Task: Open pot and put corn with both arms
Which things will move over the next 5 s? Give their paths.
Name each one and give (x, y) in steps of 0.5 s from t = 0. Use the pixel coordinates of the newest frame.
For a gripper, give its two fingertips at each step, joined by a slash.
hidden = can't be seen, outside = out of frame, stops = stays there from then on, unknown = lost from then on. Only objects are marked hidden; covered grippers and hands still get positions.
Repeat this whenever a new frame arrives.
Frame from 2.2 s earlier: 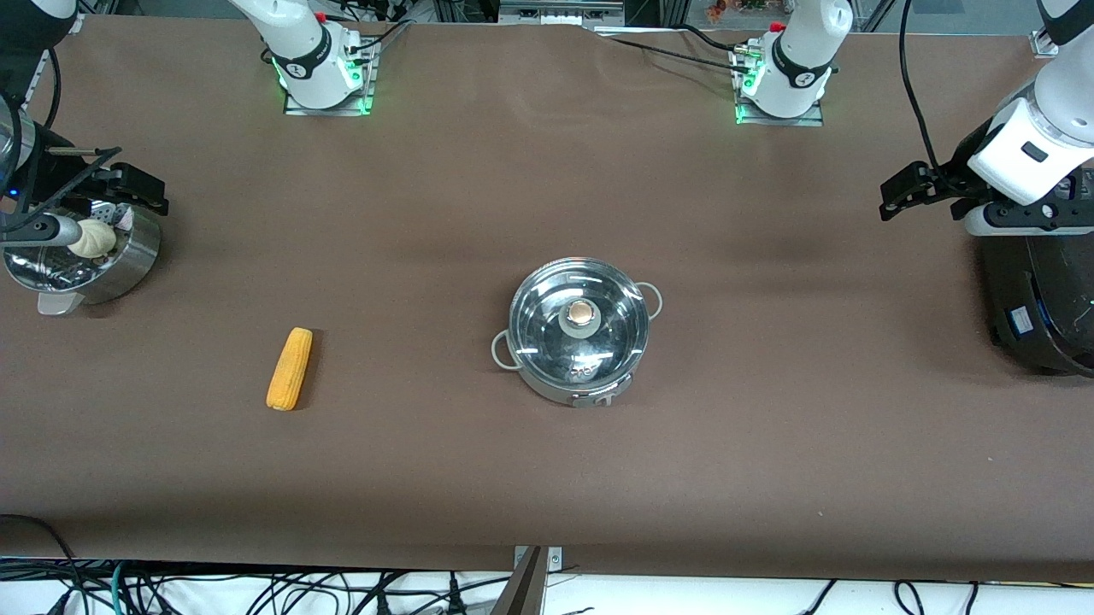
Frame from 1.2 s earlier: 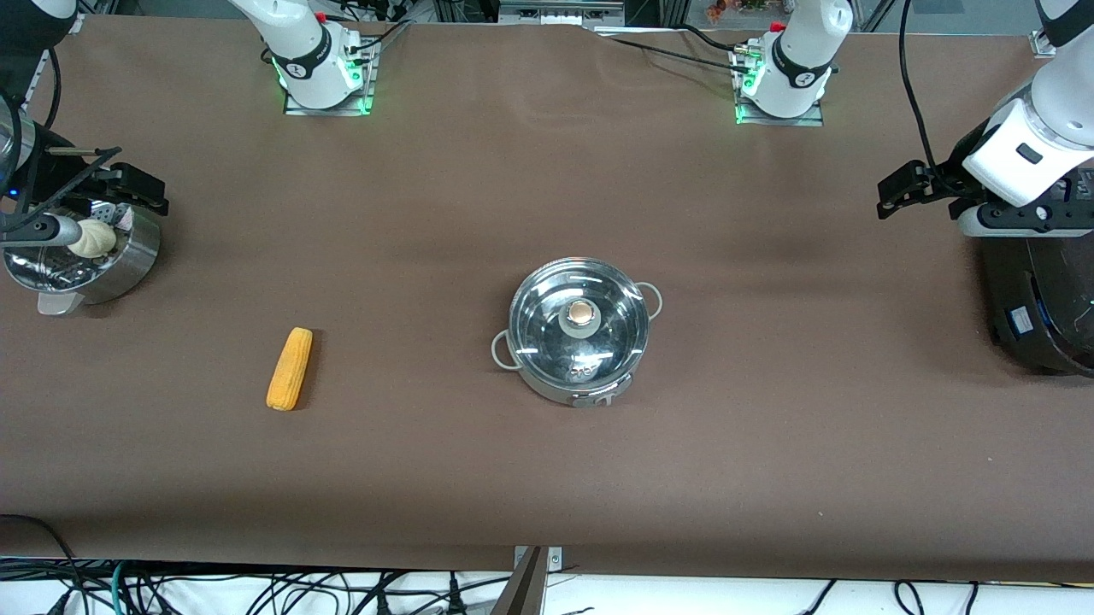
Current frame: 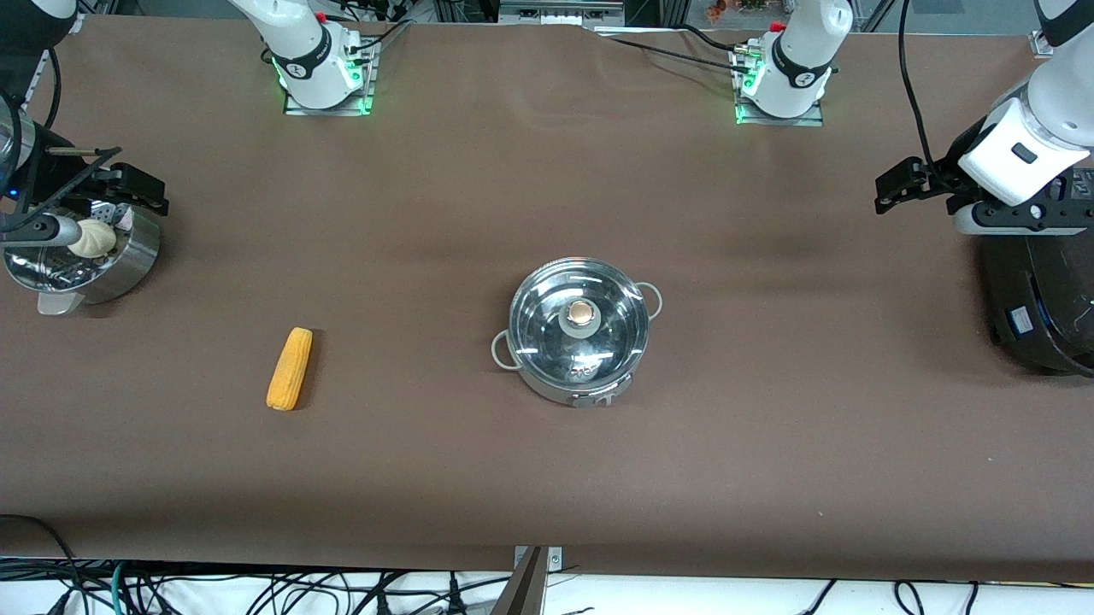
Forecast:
yellow corn cob: (289, 369) (289, 369) (289, 369) (289, 369) (289, 369) (289, 369) (289, 369) (289, 369) (283, 366) (270, 360) (251, 345)
glass pot lid with knob: (579, 321) (579, 321) (579, 321) (579, 321) (579, 321) (579, 321) (579, 321) (579, 321) (584, 320) (593, 319) (629, 311)
robot's left gripper: (879, 206)/(945, 207) (879, 206)/(945, 207) (870, 204)/(937, 206) (771, 212)/(837, 228) (652, 241)/(708, 267) (589, 299)/(638, 325) (552, 295)/(599, 319) (556, 298)/(602, 323) (561, 304)/(599, 324) (568, 309)/(592, 322) (611, 295)/(639, 306)
robot's right gripper: (92, 210)/(162, 210) (91, 210)/(161, 210) (107, 222)/(175, 221) (129, 246)/(194, 244) (175, 311)/(232, 309) (226, 348)/(275, 347) (252, 367)/(297, 366) (261, 372)/(304, 371) (277, 372)/(301, 372) (279, 372)/(293, 372) (238, 350)/(253, 349)

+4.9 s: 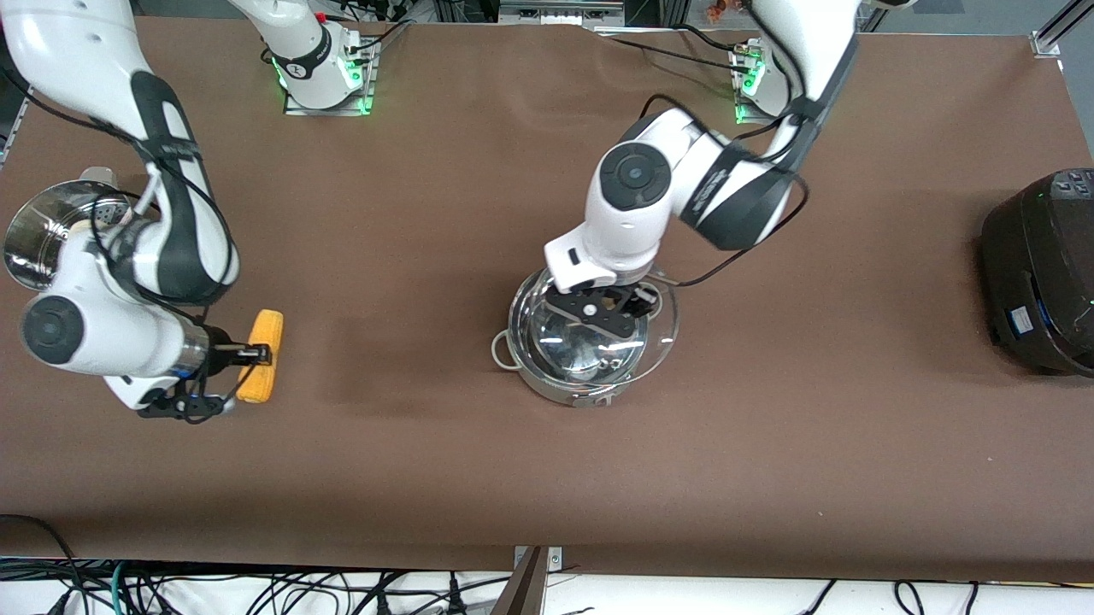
yellow corn cob: (260, 355) (266, 319) (429, 300) (546, 301) (578, 306) (581, 320) (574, 335) stops
glass pot lid with knob: (600, 318) (716, 298) (818, 310) (827, 313) (800, 313) stops
robot's left gripper: (591, 299)/(617, 312) (709, 274)/(743, 281) (809, 300)/(842, 309) (817, 304)/(845, 312) (795, 300)/(819, 307) (790, 300)/(823, 309) (834, 256)/(893, 270) (875, 212)/(945, 228) (876, 199)/(947, 215) (887, 193)/(958, 207) (883, 177)/(955, 191)
robot's right gripper: (251, 359)/(266, 359) (227, 319)/(243, 318) (414, 304)/(430, 303) (537, 303)/(552, 301) (580, 302)/(594, 301) (573, 323)/(586, 322) (560, 328)/(591, 325) (521, 319)/(576, 315) (359, 292)/(424, 294) (239, 283)/(308, 287) (125, 258)/(190, 263)

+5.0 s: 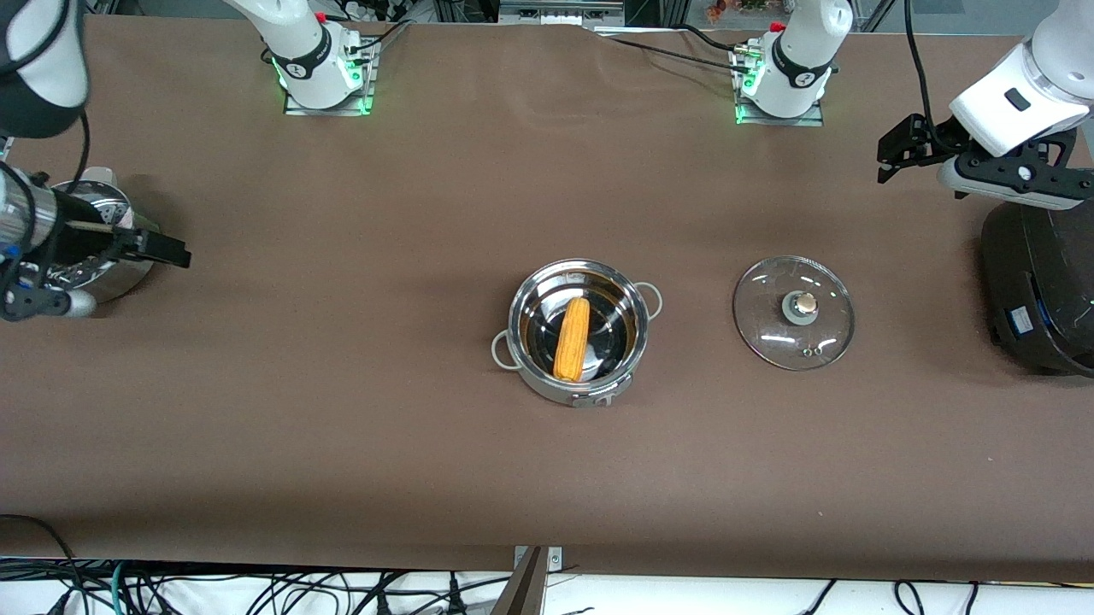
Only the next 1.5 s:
robot's right gripper: (121, 254)/(185, 260) (135, 219)/(200, 223) (85, 204)/(155, 212) (147, 198)/(216, 203)

